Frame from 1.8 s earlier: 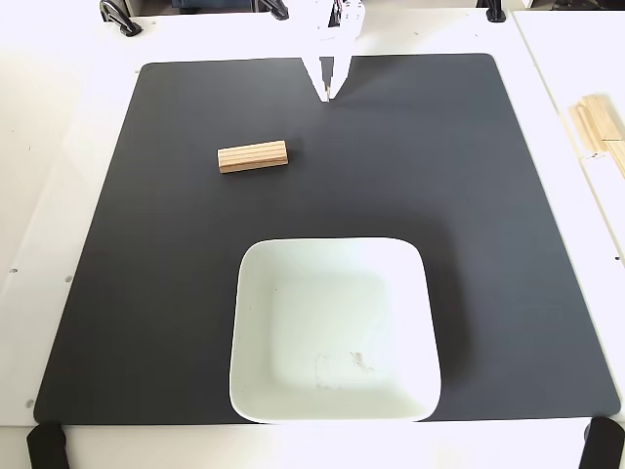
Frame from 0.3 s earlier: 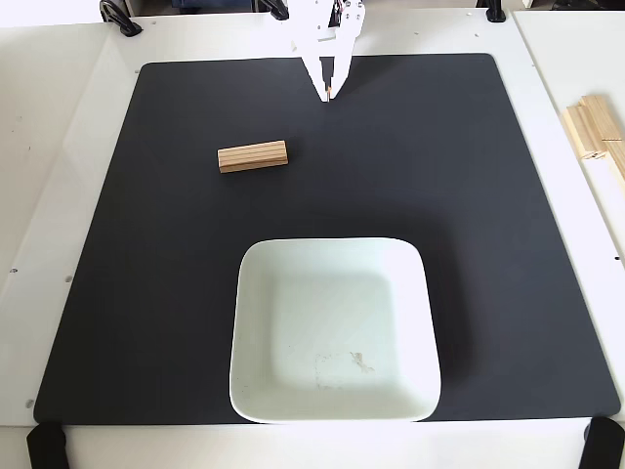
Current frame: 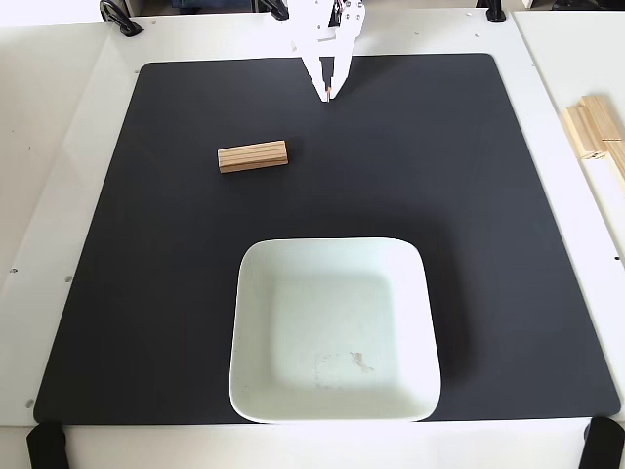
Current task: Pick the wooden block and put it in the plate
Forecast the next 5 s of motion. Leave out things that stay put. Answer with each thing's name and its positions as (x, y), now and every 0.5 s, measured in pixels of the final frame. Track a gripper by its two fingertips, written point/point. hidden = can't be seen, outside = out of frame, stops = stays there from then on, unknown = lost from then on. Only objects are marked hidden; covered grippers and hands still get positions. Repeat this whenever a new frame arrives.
wooden block: (253, 156) (253, 156) (253, 156) (253, 156) (253, 156) (253, 156) (253, 156) (253, 156) (254, 160) (268, 90) (298, 36)
white robot gripper: (325, 101)/(332, 98) (329, 84)/(336, 81) outside outside (225, 115)/(224, 129) (236, 126)/(238, 145) (247, 137)/(252, 162) (259, 149)/(266, 178) (256, 153)/(260, 176) (259, 85)/(282, 99) (279, 40)/(319, 47)

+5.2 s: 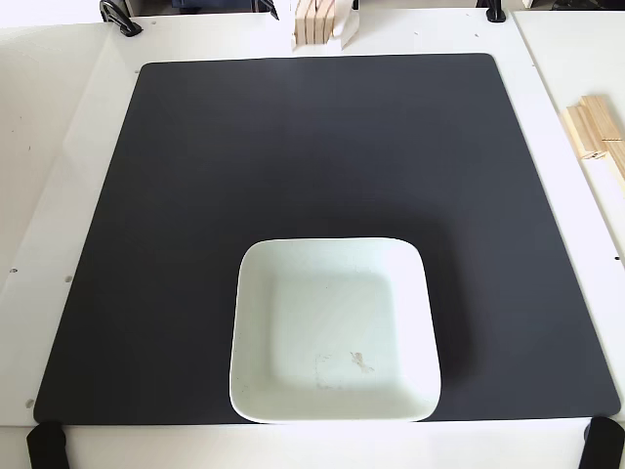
wooden block: (314, 19) (317, 278) (342, 306) (366, 317) stops
white robot gripper: (292, 28)/(337, 32) (296, 281)/(340, 276) (313, 306)/(363, 295) (318, 286)/(425, 261) (316, 236)/(326, 233) (322, 186)/(331, 182) (328, 135)/(335, 132) (325, 103)/(331, 100) stops

